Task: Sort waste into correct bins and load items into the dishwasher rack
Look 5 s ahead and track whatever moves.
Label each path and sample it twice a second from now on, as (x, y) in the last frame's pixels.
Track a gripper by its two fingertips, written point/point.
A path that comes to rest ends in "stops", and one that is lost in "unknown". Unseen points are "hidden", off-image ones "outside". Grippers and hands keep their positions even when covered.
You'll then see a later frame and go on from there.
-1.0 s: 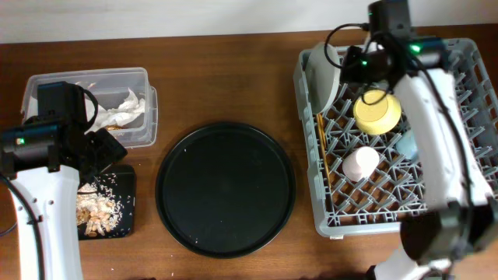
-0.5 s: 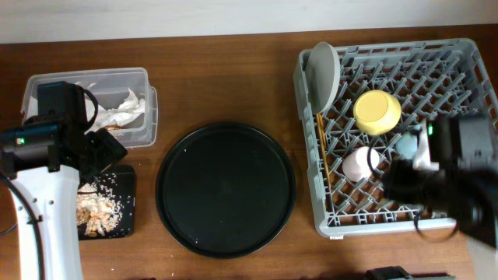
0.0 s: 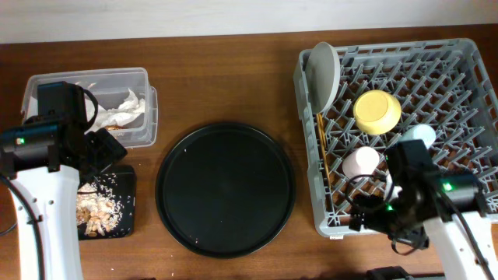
robot's left gripper: (71, 190)/(111, 157) (71, 190)/(111, 157) (71, 190)/(111, 157) (71, 190)/(111, 157) (71, 190)/(111, 157) (78, 202)/(117, 168) (129, 210)/(161, 190) (124, 191)/(156, 175) (120, 181)/(161, 174) (123, 180)/(165, 177) (124, 180)/(167, 177)
robot's right gripper: (351, 223)/(396, 236) (334, 178)/(367, 178) (337, 171)/(375, 163) (354, 169)/(395, 166) stops

